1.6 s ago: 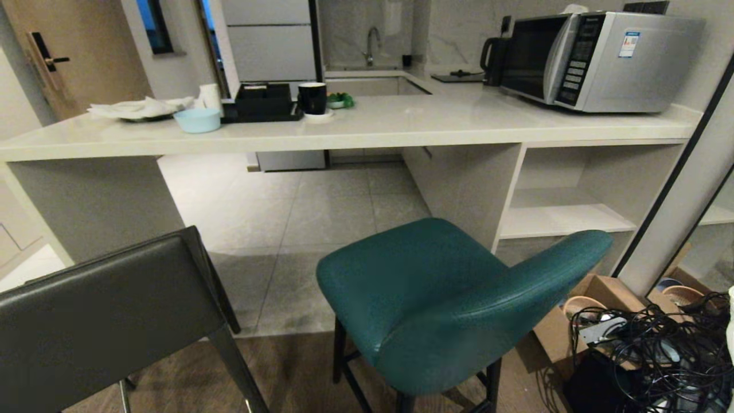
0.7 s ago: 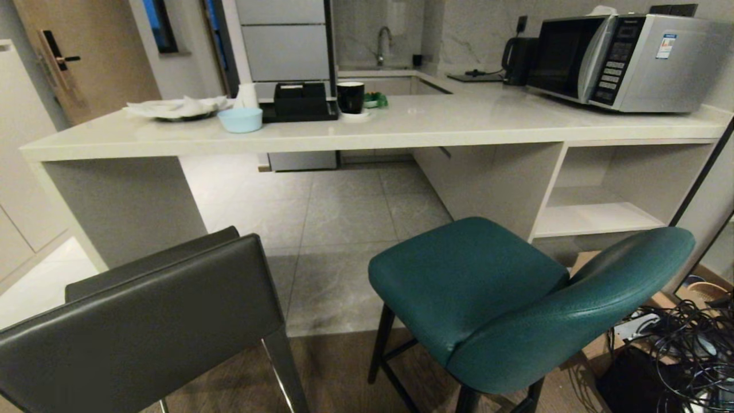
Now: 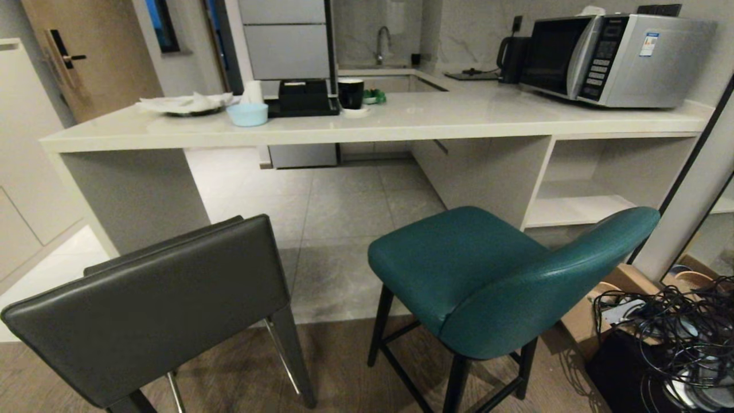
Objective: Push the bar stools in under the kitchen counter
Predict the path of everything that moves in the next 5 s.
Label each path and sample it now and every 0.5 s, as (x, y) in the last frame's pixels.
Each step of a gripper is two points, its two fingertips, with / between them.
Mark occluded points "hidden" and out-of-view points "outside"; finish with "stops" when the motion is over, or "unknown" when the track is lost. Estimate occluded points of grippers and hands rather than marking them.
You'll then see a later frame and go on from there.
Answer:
dark gray bar stool: (167, 320) (201, 318) (235, 316) (282, 315) (326, 313) (365, 312) (403, 312) (411, 310) stops
robot's left gripper: outside outside outside outside outside outside outside outside outside (48, 338)/(51, 339) (159, 266)/(161, 266)
robot's right gripper: outside outside outside outside outside outside outside outside outside outside (668, 250)/(670, 250)

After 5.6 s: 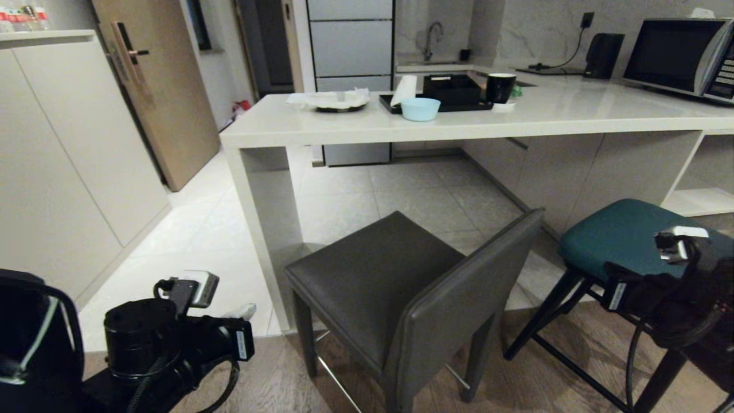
dark gray bar stool: (409, 310) (409, 310) (409, 310) (412, 309) (421, 305) (423, 304) stops
robot's left gripper: (254, 302)/(256, 302) (297, 305)/(299, 305) (312, 313)/(313, 313) (331, 313)/(332, 314) (341, 305)/(342, 305) (337, 292)/(339, 292) (334, 294)/(335, 294) stops
robot's right gripper: (602, 259)/(603, 259) (585, 270)/(586, 270) (576, 274)/(577, 273) (570, 272)/(571, 272) (555, 275)/(556, 275) (538, 259)/(539, 259) (528, 262)/(529, 262) stops

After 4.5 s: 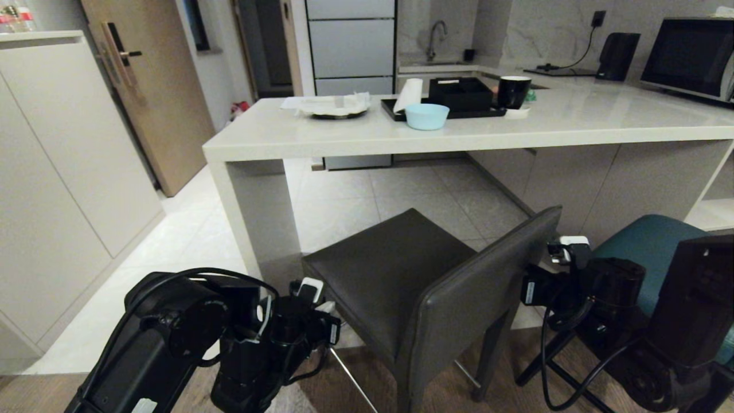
dark gray bar stool: (429, 306) (428, 306) (427, 306) (424, 305) (421, 303) (417, 302) (412, 302) (407, 303) (406, 301) stops
robot's left gripper: (336, 301)/(337, 301) (336, 299)/(337, 299) (336, 299)/(337, 299) (336, 298)/(337, 299) (335, 301)/(336, 301) (332, 302)/(333, 302) (323, 304)/(324, 304) (324, 295)/(325, 295) (333, 309)/(335, 309) (360, 319)/(362, 319) (390, 314)/(392, 315)
robot's right gripper: (525, 261)/(526, 261) (524, 259)/(525, 259) (523, 256)/(524, 256) (520, 257)/(521, 257) (513, 259)/(514, 259) (501, 258)/(502, 258) (484, 264)/(485, 264) (527, 255)/(527, 254) (539, 225)/(540, 225) (512, 219)/(513, 219) (495, 237)/(496, 236)

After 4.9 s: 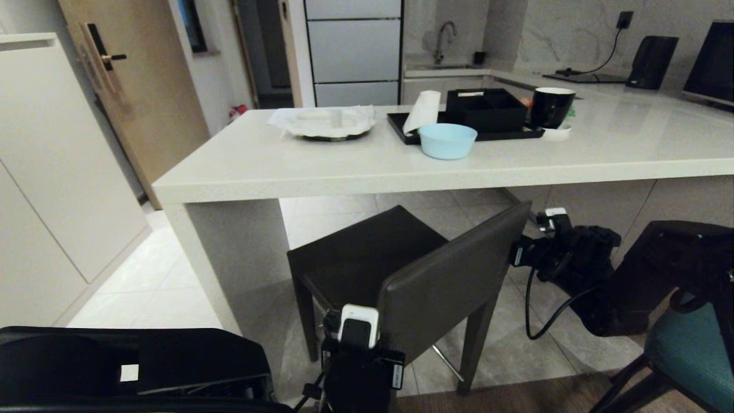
dark gray bar stool: (404, 298) (400, 294) (397, 291) (395, 288) (393, 288) (392, 288) (388, 287) (384, 289) stops
robot's left gripper: (386, 317)/(388, 318) (376, 299)/(378, 299) (349, 289)/(351, 289) (357, 300)/(359, 300) (375, 289)/(377, 289) (377, 297)/(379, 297) (364, 289)/(366, 289) (346, 278)/(347, 278) (308, 262)/(309, 262) (286, 269)/(288, 268) (288, 292)/(289, 292)
robot's right gripper: (496, 233)/(497, 233) (490, 243)/(491, 243) (479, 250)/(480, 250) (507, 221)/(508, 221) (495, 194)/(495, 194) (498, 203)/(499, 202) (484, 221)/(485, 220) (478, 231)/(479, 231) (467, 244)/(467, 244) (471, 257)/(472, 257) (494, 236)/(494, 236)

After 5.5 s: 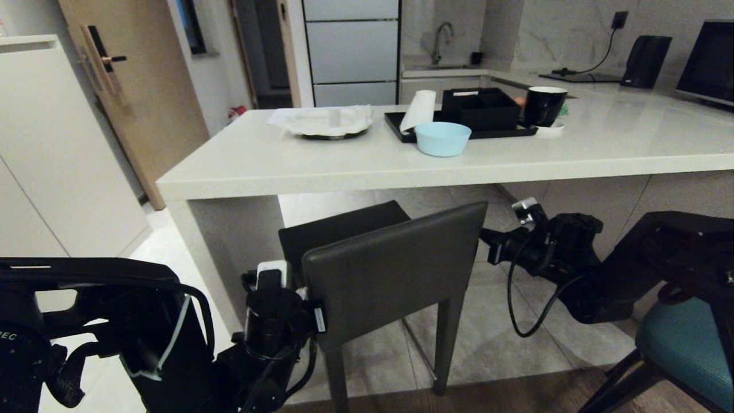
dark gray bar stool: (378, 293) (367, 296) (360, 299) (354, 302) (351, 303) (351, 303) (351, 303) (351, 303) (351, 303) (351, 303) (351, 296)
robot's left gripper: (306, 287)/(308, 287) (289, 282)/(290, 281) (265, 273)/(266, 273) (260, 274)/(261, 273) (220, 269)/(221, 268) (202, 254)/(204, 253) (119, 235)/(122, 235) outside outside outside outside
robot's right gripper: (468, 226)/(468, 226) (442, 239)/(442, 239) (437, 257)/(438, 256) (446, 252)/(447, 251) (498, 244)/(499, 244) (543, 239)/(544, 239) (655, 211)/(656, 211) outside outside outside outside

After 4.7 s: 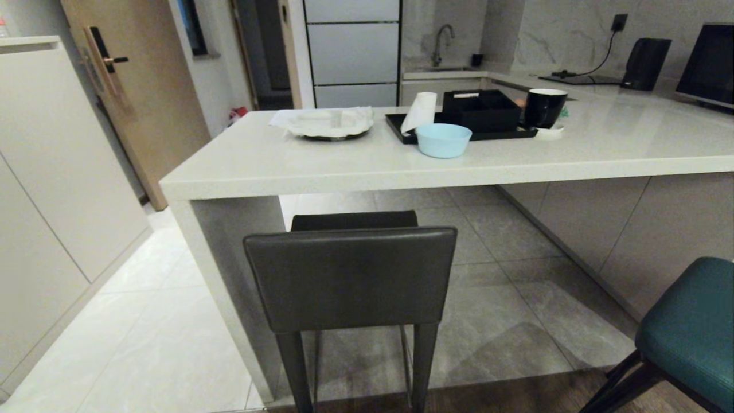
dark gray bar stool: (351, 303) (352, 289) (353, 276) (351, 268) (347, 263) (322, 261) (287, 262) (257, 262) (228, 262) (224, 256) (224, 249)

